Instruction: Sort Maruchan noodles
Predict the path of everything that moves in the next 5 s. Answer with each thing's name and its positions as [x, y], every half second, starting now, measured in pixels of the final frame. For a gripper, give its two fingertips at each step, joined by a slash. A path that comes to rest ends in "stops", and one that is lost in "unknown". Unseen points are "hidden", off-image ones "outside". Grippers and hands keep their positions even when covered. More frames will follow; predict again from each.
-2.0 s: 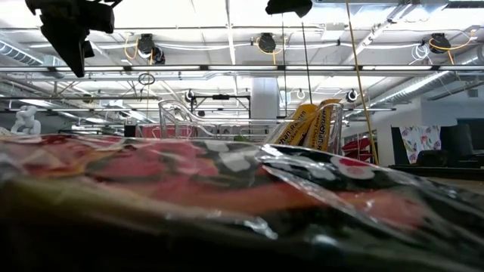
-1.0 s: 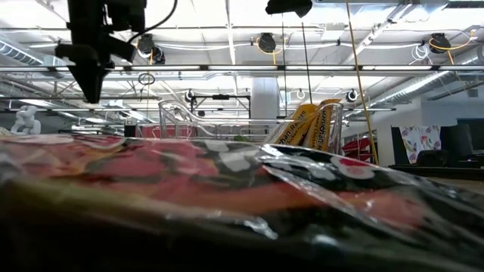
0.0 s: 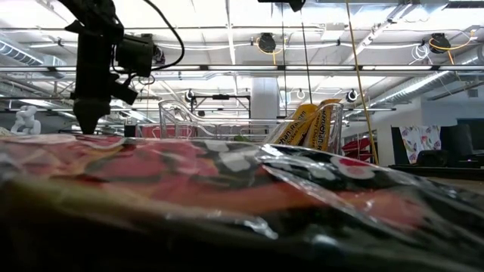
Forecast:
robot's left gripper: [89, 137]/[89, 140] [97, 134]/[99, 137] [100, 148]/[103, 151] [114, 150]/[116, 154] [110, 155]/[112, 159] [112, 161]/[114, 165] [120, 158]/[122, 163] [118, 161]/[120, 165] [117, 162]/[120, 166] [117, 161]/[120, 165] [110, 168]/[112, 172]
robot's right gripper: outside outside outside outside outside outside/[248, 0] outside/[248, 0] outside/[248, 0] outside/[249, 2] [249, 2]/[249, 5] outside

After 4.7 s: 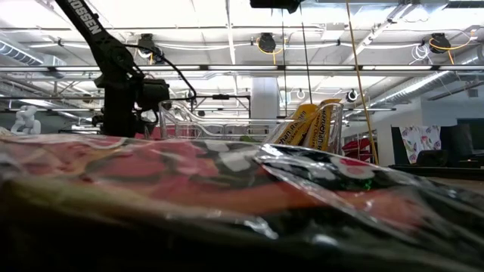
black noodle packet with white label: hidden hidden hidden hidden hidden hidden [100, 150] [102, 148] [102, 146] [102, 140] [105, 132]
robot's left gripper: [115, 164]/[117, 168] [111, 168]/[114, 172] [112, 168]/[115, 172] [110, 171]/[110, 171] [104, 171]/[104, 171] [116, 149]/[116, 149] [116, 131]/[116, 131] [117, 129]/[117, 129] [120, 126]/[120, 126] [114, 112]/[114, 112] [117, 107]/[117, 107]
robot's right gripper: [248, 1]/[249, 5] outside outside outside outside outside [244, 5]/[245, 9] [228, 38]/[229, 41] [213, 55]/[215, 57] [205, 46]/[207, 48] [206, 46]/[207, 48]

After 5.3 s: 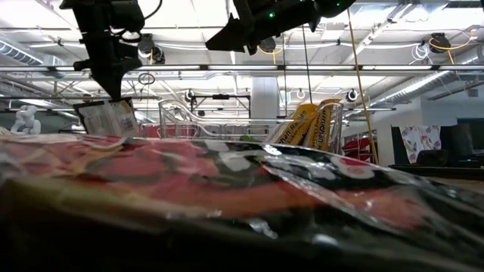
black noodle packet with white label: [109, 127] [131, 94] [153, 91] [168, 102] [175, 109] [171, 109] [171, 111] [171, 122] [172, 131] stops
robot's left gripper: [119, 101]/[119, 101] [134, 68]/[134, 68] [156, 64]/[156, 64] [178, 77]/[178, 77] [182, 82]/[182, 82] [176, 83]/[176, 83] [181, 79]/[181, 79] [181, 94]/[181, 94] [184, 102]/[184, 102] stops
robot's right gripper: [206, 46]/[207, 48] [213, 39]/[214, 41] [235, 24]/[237, 25] [244, 34]/[245, 35] stops

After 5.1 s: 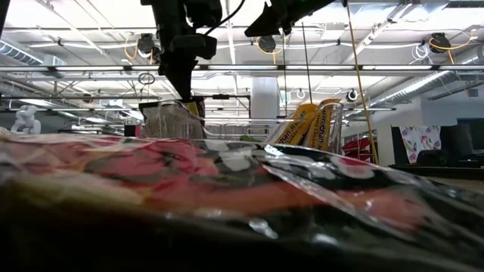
black noodle packet with white label: [174, 132] [181, 140] stops
robot's left gripper: [187, 101]/[187, 100] [187, 100]/[188, 100] [187, 100]/[187, 100] [175, 63]/[176, 63] [140, 25]/[141, 24] [115, 18]/[116, 17] [84, 18]/[84, 16] [59, 4]/[59, 3] [56, 2]/[56, 0] stops
robot's right gripper: [244, 35]/[245, 36] [244, 35]/[245, 36] [246, 30]/[247, 31] [281, 5]/[281, 7] [314, 8]/[313, 11] outside outside [251, 16]/[255, 43] [276, 61]/[278, 87] [271, 129]/[273, 144] [278, 154]/[277, 167]

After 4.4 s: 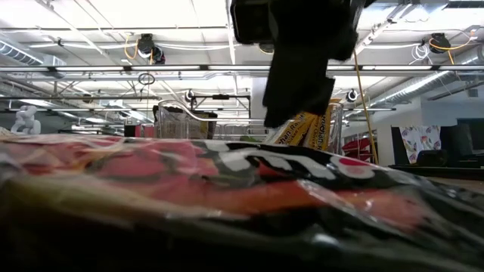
black and orange Fire Noodle packet: [219, 212] [219, 212] [219, 212] [219, 210] [219, 205] [206, 166] [177, 100] [153, 65] [158, 43] [180, 52] [197, 56]
robot's right gripper: [267, 109]/[269, 126] [277, 154]/[277, 167] [268, 169]/[268, 180] [280, 188]/[277, 201] [266, 190]/[266, 191] [230, 88]/[230, 88] [209, 39]/[209, 39] [171, 5]/[171, 5] outside [186, 18]/[186, 18] [204, 30]/[204, 30]

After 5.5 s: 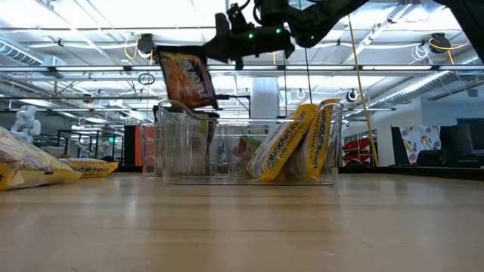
black and orange Fire Noodle packet: [188, 79] [177, 110] [171, 133] [176, 135] [182, 138] [186, 141] [189, 144] stops
robot's left gripper: [57, 1]/outside [57, 1]/outside [57, 1]/outside [56, 1]/outside [56, 1]/outside [56, 1]/outside [56, 1]/outside [56, 1]/outside [56, 1]/outside outside outside
robot's right gripper: [196, 53]/[196, 53] [184, 80]/[184, 80] [180, 101]/[180, 101] [187, 114]/[187, 114] [194, 99]/[194, 99] [195, 105]/[196, 105] [193, 101]/[195, 104] [191, 87]/[193, 92] [215, 21]/[216, 28] outside/[245, 5] [384, 25]/[381, 39]

